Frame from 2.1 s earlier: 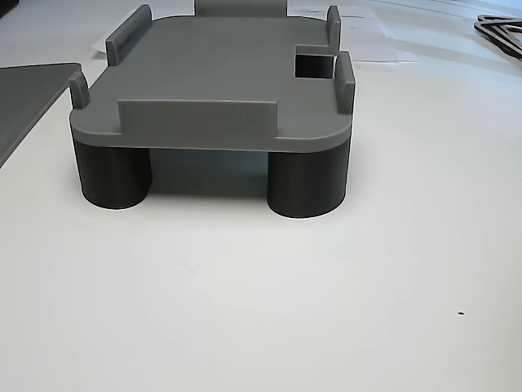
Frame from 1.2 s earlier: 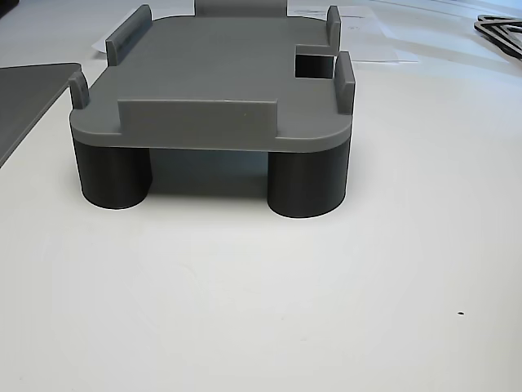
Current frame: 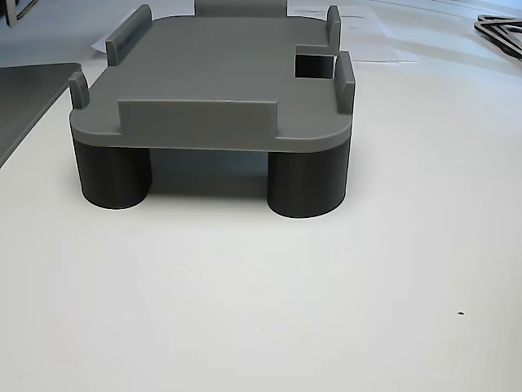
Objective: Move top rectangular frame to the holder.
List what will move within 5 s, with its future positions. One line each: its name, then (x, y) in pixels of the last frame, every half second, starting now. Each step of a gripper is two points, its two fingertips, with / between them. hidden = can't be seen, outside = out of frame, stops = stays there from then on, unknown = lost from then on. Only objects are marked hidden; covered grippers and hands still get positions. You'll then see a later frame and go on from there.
rectangular wooden frame: (20, 3) hidden hidden hidden hidden hidden (235, 13) (232, 18) (228, 27) (225, 37) (223, 49)
black robot gripper: outside outside outside outside outside outside (113, 47)/(132, 39) (111, 50)/(131, 43) (107, 57)/(129, 50) (102, 57)/(132, 50) (94, 49)/(143, 39)

